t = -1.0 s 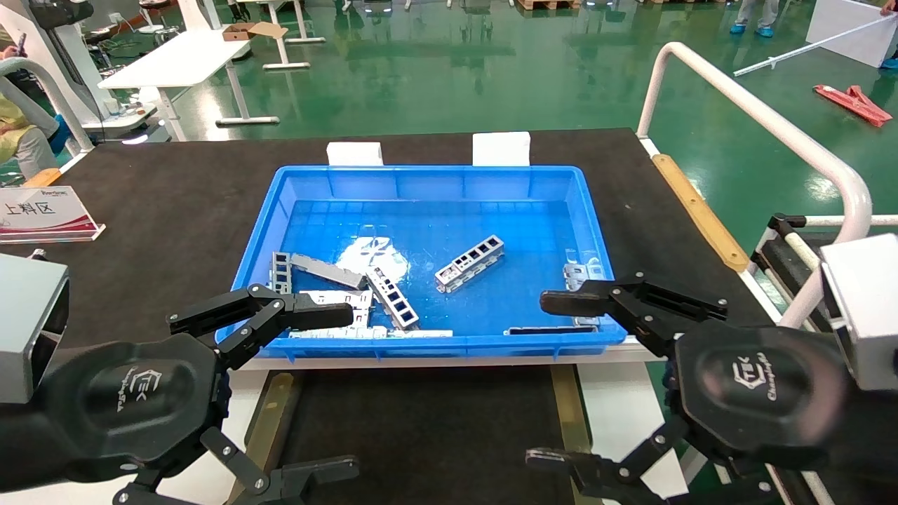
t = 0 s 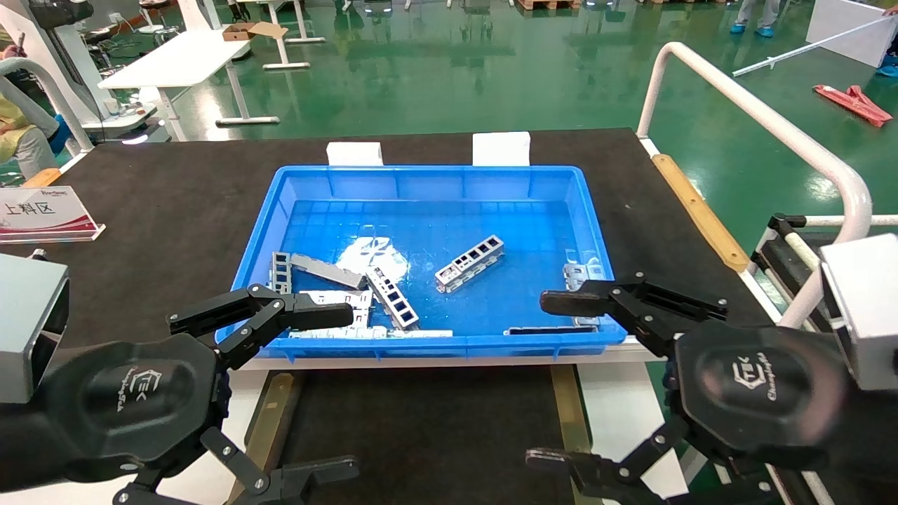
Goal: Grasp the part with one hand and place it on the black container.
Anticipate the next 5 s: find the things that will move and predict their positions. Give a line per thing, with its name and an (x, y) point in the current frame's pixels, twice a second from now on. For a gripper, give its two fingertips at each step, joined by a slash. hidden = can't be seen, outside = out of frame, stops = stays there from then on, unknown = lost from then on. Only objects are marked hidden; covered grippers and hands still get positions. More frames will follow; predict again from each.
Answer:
grey slotted metal part: (470, 264) (470, 264) (470, 264) (470, 264) (470, 264) (470, 264) (470, 264) (470, 264) (470, 264) (471, 254) (475, 204)
robot's left gripper: (334, 458)/(334, 332) (334, 449)/(332, 326) (345, 395)/(331, 296) (401, 321)/(374, 245) (461, 264)/(430, 208) (476, 253)/(444, 209) (473, 281)/(443, 238) (469, 290)/(439, 250) (462, 290)/(437, 260) (456, 277)/(443, 263) (460, 228)/(453, 221)
robot's right gripper: (539, 457)/(540, 299) (539, 457)/(540, 299) (539, 457)/(540, 299) (539, 457)/(540, 299) (539, 457)/(540, 299) (539, 457)/(540, 299) (539, 457)/(540, 299) (537, 454)/(538, 301) (525, 433)/(527, 313) (511, 394)/(513, 342) (509, 373)/(509, 360)

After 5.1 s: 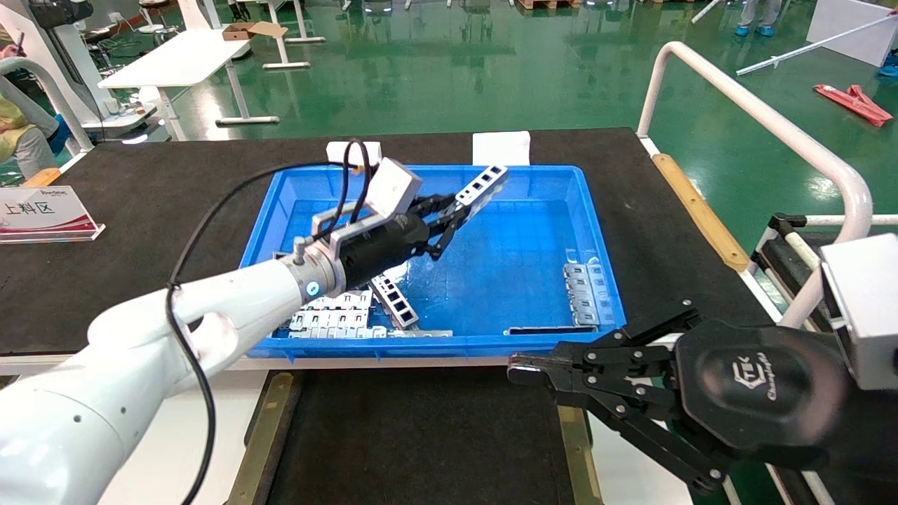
grey slotted metal part: (476, 194) (495, 185) (483, 265) (457, 383) (427, 439) (410, 445) (411, 433) (414, 424) (419, 425) (422, 429) (429, 429)
robot's left gripper: (464, 216)/(456, 208) (466, 206)/(458, 196) (444, 283)/(438, 271) (418, 406)/(411, 394) (398, 466)/(390, 456) (390, 463)/(381, 458) (397, 450)/(388, 449) (406, 445)/(397, 446) (412, 448)/(403, 449) (416, 452)/(407, 453) (425, 439)/(409, 440)

